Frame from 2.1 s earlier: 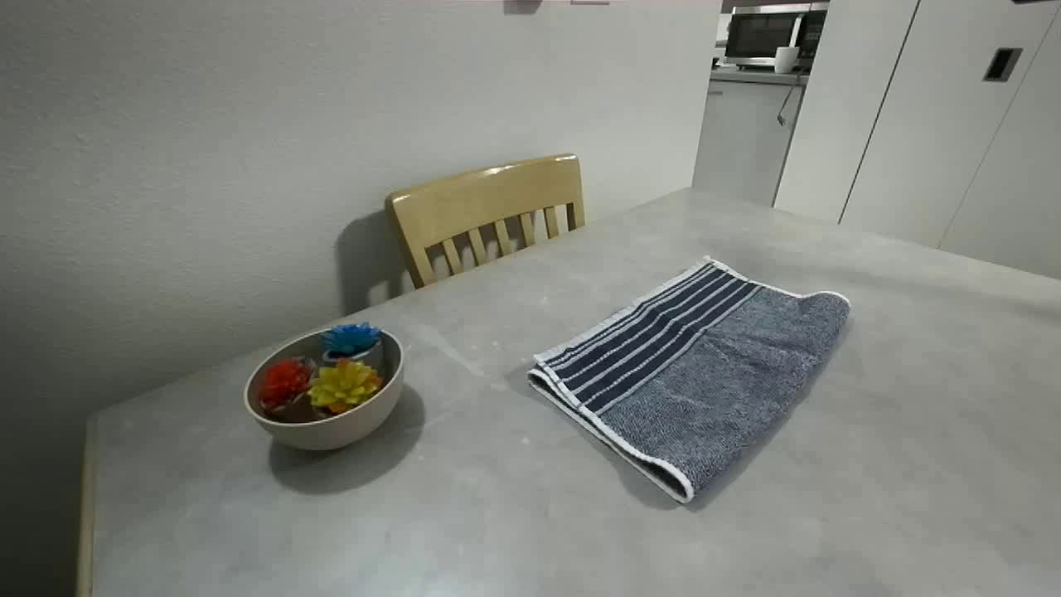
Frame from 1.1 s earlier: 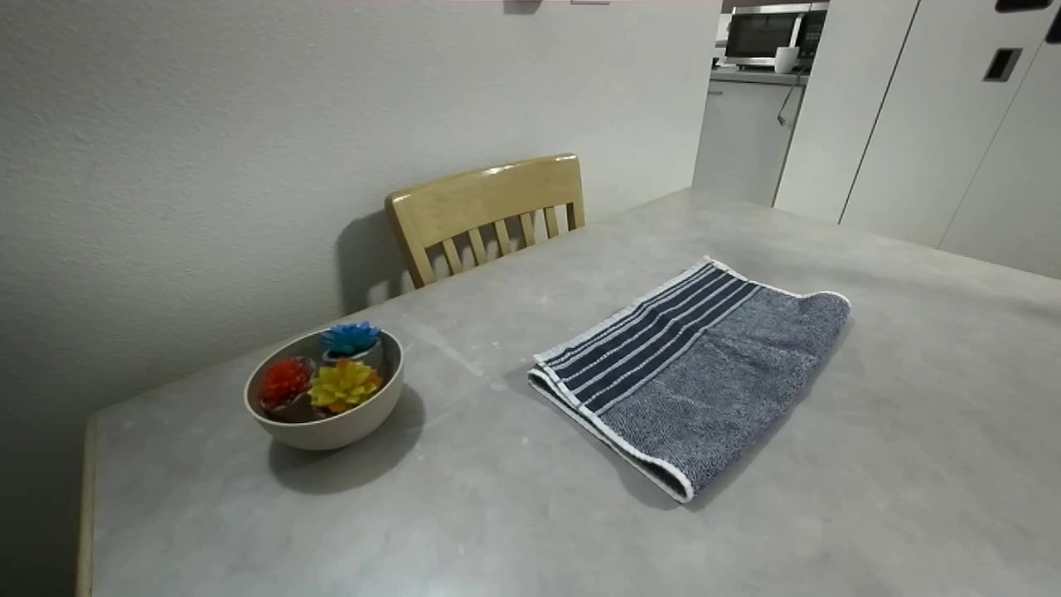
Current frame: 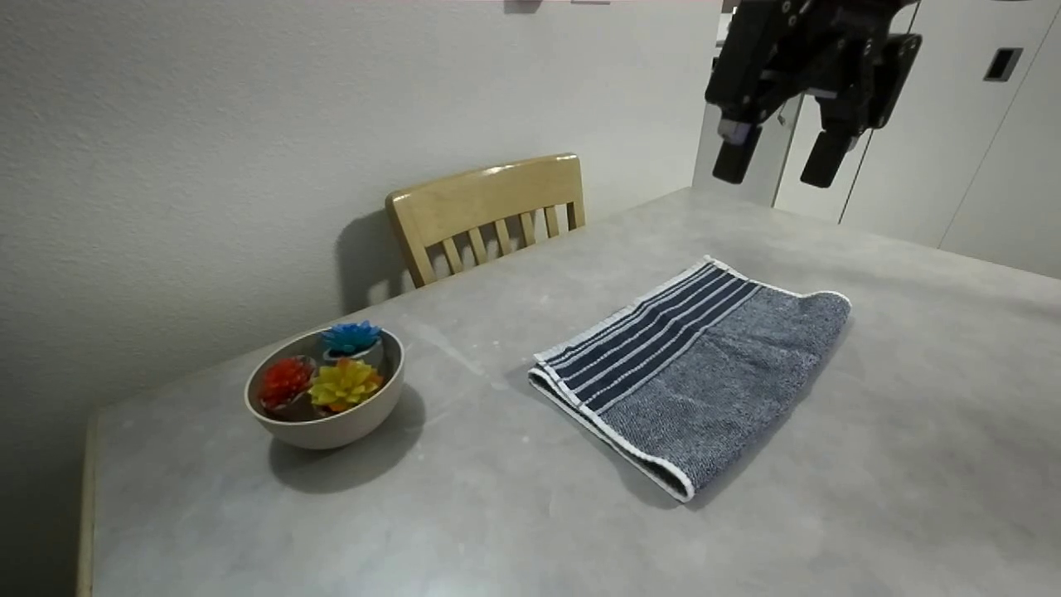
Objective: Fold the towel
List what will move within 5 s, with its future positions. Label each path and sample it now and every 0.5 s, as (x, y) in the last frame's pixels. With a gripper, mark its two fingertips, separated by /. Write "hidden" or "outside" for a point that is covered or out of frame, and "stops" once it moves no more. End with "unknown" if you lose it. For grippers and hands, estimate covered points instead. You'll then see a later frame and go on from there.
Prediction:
gripper: (807, 181)/(729, 178) (784, 192)/(703, 186) (728, 253)/(661, 275) (691, 295)/(627, 324) (669, 315)/(602, 350) (656, 352)/(598, 394) (654, 355)/(612, 412) (623, 360)/(578, 412) (621, 360)/(570, 410) (618, 382)/(579, 418) (612, 391)/(581, 418)

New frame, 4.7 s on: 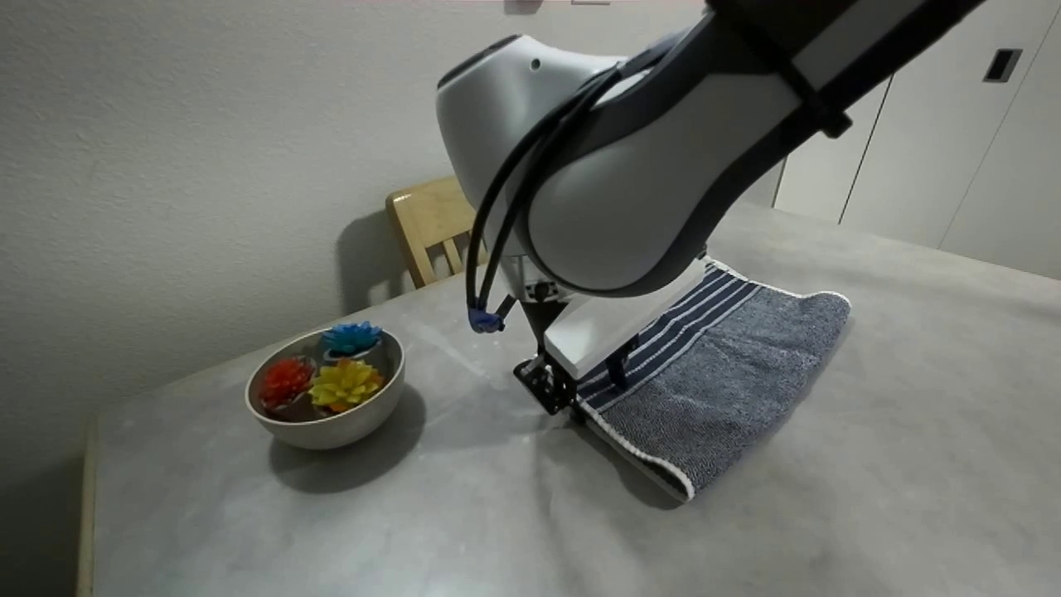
blue striped towel: (696, 365) (695, 366) (683, 380) (663, 386) (686, 348) (722, 317) (759, 304) (784, 286) (804, 274) (809, 281) (802, 297)
gripper: (617, 386)/(580, 418) (603, 403)/(587, 417) (586, 425)/(583, 428) (563, 405)/(561, 409) (627, 309)/(627, 312) (723, 239)/(725, 241) (766, 214)/(770, 214) (791, 193)/(795, 192) (809, 180)/(812, 179) (843, 168)/(847, 166) (829, 172)/(853, 162)

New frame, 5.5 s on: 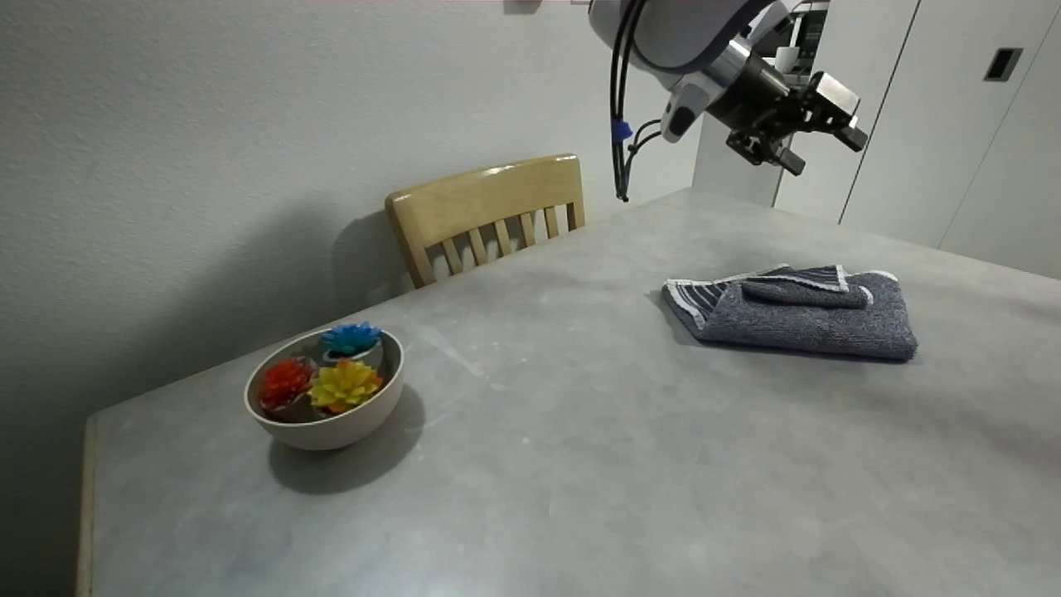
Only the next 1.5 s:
gripper: (802, 169)/(858, 145) (795, 171)/(847, 154) (773, 143)/(801, 140) (746, 131)/(745, 142)

